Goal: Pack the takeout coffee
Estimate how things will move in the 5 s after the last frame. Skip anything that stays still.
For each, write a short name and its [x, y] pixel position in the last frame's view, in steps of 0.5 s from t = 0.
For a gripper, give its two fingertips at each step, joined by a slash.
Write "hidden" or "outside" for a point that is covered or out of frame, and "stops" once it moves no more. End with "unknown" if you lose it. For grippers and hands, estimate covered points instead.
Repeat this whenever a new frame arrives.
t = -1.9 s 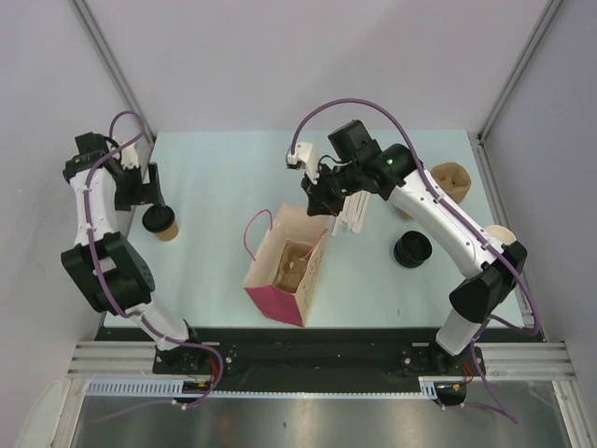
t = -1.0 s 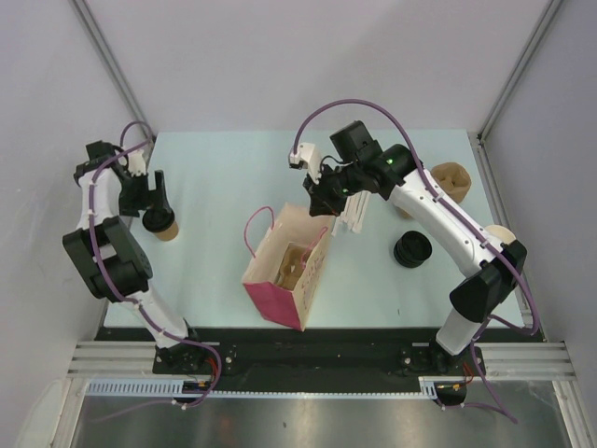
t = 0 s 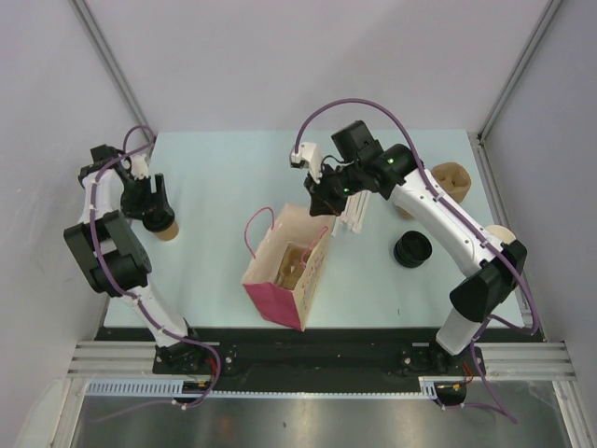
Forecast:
paper bag with pink handles: [286, 266] [286, 266] [288, 265] [289, 265] [288, 264] [285, 259] [285, 258] [288, 258] [288, 259] [289, 258] [292, 254]
brown coffee cup with black lid: [160, 222] [165, 218] [196, 182] [222, 166] [269, 195] [283, 222] hidden hidden hidden hidden [272, 245]
brown pulp cup carrier: [292, 273] [292, 273] [292, 273] [292, 272] [290, 271] hidden hidden hidden hidden hidden [295, 259]
robot's left gripper: [146, 219]/[171, 214] [150, 214]/[175, 210] [178, 171]/[204, 179] [208, 144]/[232, 173] [279, 177]/[291, 212] [275, 202]/[286, 234] [271, 210]/[282, 240] [270, 217]/[278, 248] [271, 219]/[278, 251] [269, 224]/[276, 256] [267, 223]/[275, 254]
robot's right gripper: [311, 214]/[311, 214] [312, 213]/[312, 213] [316, 209]/[316, 209] [317, 207]/[317, 207] [318, 205]/[318, 205] [320, 204]/[320, 204] [325, 214]/[325, 214] [330, 230]/[338, 216] [304, 210]/[313, 186] [289, 218]/[292, 205] [289, 206]/[289, 206]

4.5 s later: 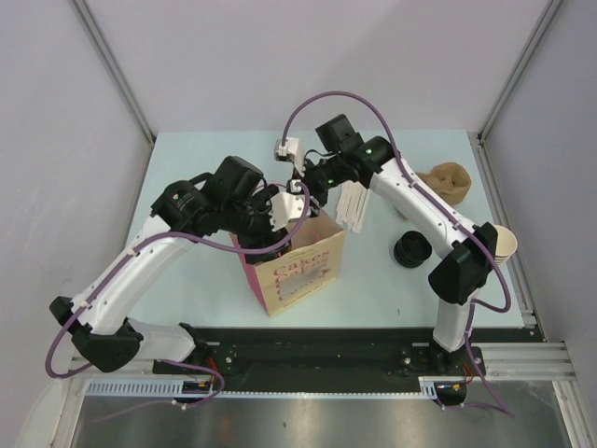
paper bag with pink handles: [288, 259] [292, 254] [291, 252] [288, 246] [286, 241] [283, 238] [283, 237] [286, 246] [275, 247] [271, 256] [271, 264]
brown coffee cup with black lid: hidden [272, 245] [277, 240] [281, 238] [283, 239] [282, 234] [280, 233] [276, 241] [268, 242] [268, 247] [274, 253]
brown pulp cup carrier: hidden [295, 259] [294, 259] [291, 253] [289, 246] [291, 245] [293, 241] [297, 240] hidden hidden hidden
robot's left gripper: [269, 224]/[276, 256] [267, 223]/[275, 254] [265, 221]/[275, 254] [268, 223]/[280, 254] [269, 223]/[285, 251] [263, 219]/[281, 246] [265, 223]/[284, 248] [259, 233]/[276, 261] [260, 229]/[274, 258] [264, 232]/[274, 261] [275, 237]/[280, 267]
robot's right gripper: [290, 218]/[292, 203] [288, 207]/[288, 207] [299, 210]/[299, 210] [301, 216]/[301, 216] [296, 213]/[296, 213] [306, 207]/[306, 207] [309, 208]/[309, 208] [316, 224]/[316, 224] [303, 228]/[303, 228] [300, 232]/[300, 232] [294, 240]/[294, 240]

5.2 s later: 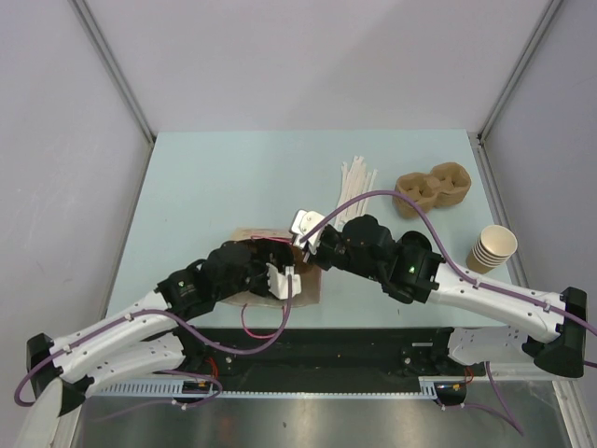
paper bag with pink handles: [271, 267] [267, 272] [266, 275] [267, 272] [274, 263] [279, 253] [277, 245] [278, 243] [277, 245] stops
robot's left gripper: [276, 240]/[279, 270] [280, 249]/[279, 279] [282, 250]/[279, 280] [286, 252]/[280, 282] [291, 251]/[285, 281] [292, 247]/[288, 276] [292, 244]/[289, 272] [295, 244]/[292, 271] [292, 240]/[289, 267] [287, 239]/[286, 271] [285, 243]/[283, 275]
robot's right gripper: [294, 240]/[294, 240] [290, 245]/[290, 245] [288, 247]/[288, 247] [288, 249]/[288, 249] [294, 239]/[294, 239] [292, 227]/[292, 227] [290, 216]/[290, 216] stops

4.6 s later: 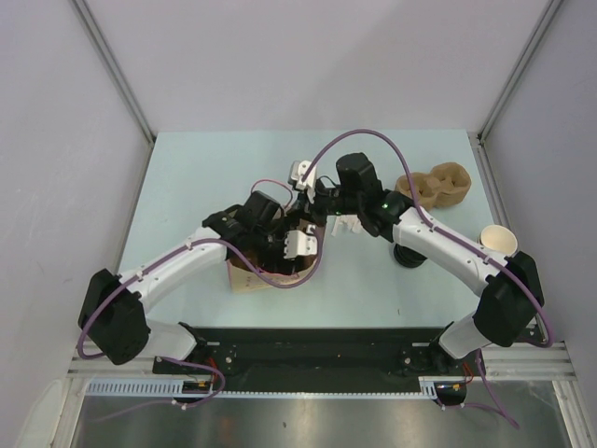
paper bag with pink handles: [275, 249] [274, 246] [273, 243] [272, 240] [269, 234] [267, 229] [268, 222] [272, 212] [276, 205] stops
robot's left gripper: [287, 240]/[285, 272] [285, 243]/[283, 276] [284, 236]/[280, 269] [288, 219]/[285, 255] [282, 195]/[283, 233] [267, 169]/[276, 206] [247, 151]/[273, 179] [218, 112]/[256, 124] [201, 121]/[239, 126] [185, 139]/[221, 139] [177, 151]/[210, 146]
robot's right gripper: [288, 213]/[288, 213] [286, 214]/[286, 214] [291, 209]/[291, 209] [292, 209]/[292, 209] [294, 203]/[294, 203] [296, 192]/[296, 192] [294, 189]/[294, 189] [298, 180]/[298, 180] [297, 174]/[298, 171] [291, 167]/[300, 149] [346, 120]/[366, 108]

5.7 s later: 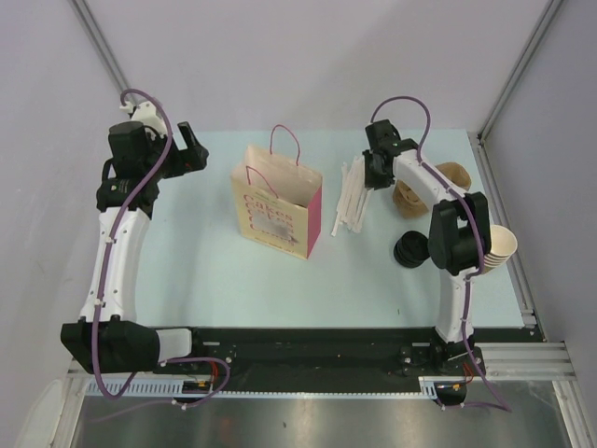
white wrapped straw: [367, 201] [367, 201] [367, 201] [367, 201] [368, 199] [372, 189] [365, 150] [328, 125] [292, 136] [291, 135] [283, 131]
robot's left gripper: [173, 158]/[206, 151] [174, 159]/[206, 152] [175, 160]/[207, 153] [176, 162]/[208, 155] [177, 162]/[209, 155] [177, 163]/[209, 157] [175, 118]/[208, 121] [251, 100]/[265, 134] [280, 107]/[285, 127] [292, 114]/[292, 114] [284, 109]/[284, 109]
robot's right gripper: [370, 188]/[375, 188] [369, 197]/[374, 198] [370, 195]/[376, 196] [368, 191]/[374, 192] [368, 194]/[374, 195] [374, 195]/[374, 195] [378, 132]/[378, 132] [318, 135]/[318, 135] [296, 138]/[296, 138] [293, 139]/[293, 139] [313, 141]/[336, 112]

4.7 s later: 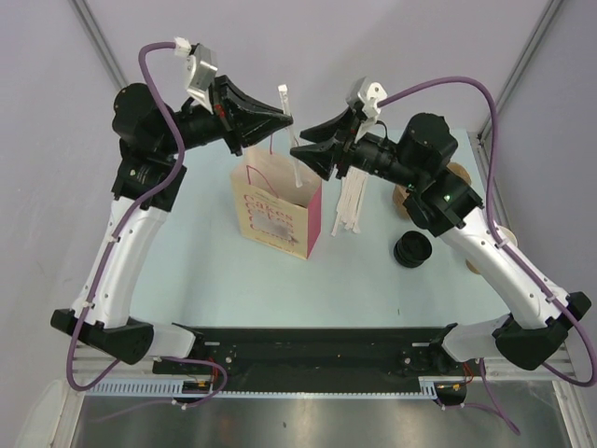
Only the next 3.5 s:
white wrapped straw: [291, 135] [277, 128] [273, 144] [272, 157] [283, 194] [287, 204] stops
robot's left gripper: [292, 117]/[292, 117] [282, 116]/[282, 116] [280, 137]/[280, 137] [278, 150]/[278, 150] [273, 143]/[277, 155] [247, 108]/[262, 130] [175, 126]/[206, 139] [186, 220]/[215, 227]
robot's right gripper: [292, 148]/[301, 132] [328, 134]/[353, 108] [330, 141]/[355, 117] [331, 143]/[356, 119] [331, 143]/[355, 120] [346, 137]/[373, 118] [387, 144]/[417, 134] [397, 205]/[426, 199]

